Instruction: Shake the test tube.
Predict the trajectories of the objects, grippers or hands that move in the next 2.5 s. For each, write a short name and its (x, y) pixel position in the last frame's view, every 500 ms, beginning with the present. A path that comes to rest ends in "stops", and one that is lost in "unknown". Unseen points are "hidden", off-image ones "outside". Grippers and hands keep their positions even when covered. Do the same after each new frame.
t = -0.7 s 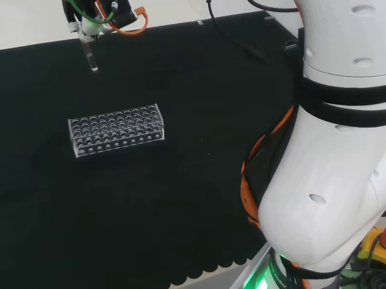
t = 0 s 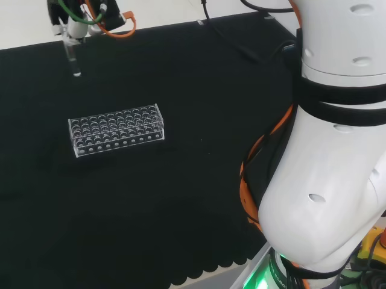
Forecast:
clear test tube: (69, 51) (48, 55) (97, 47) (89, 48) (85, 50) (87, 51)
robot's hand: (73, 34) (53, 38) (103, 33) (98, 31) (55, 39) (82, 38)

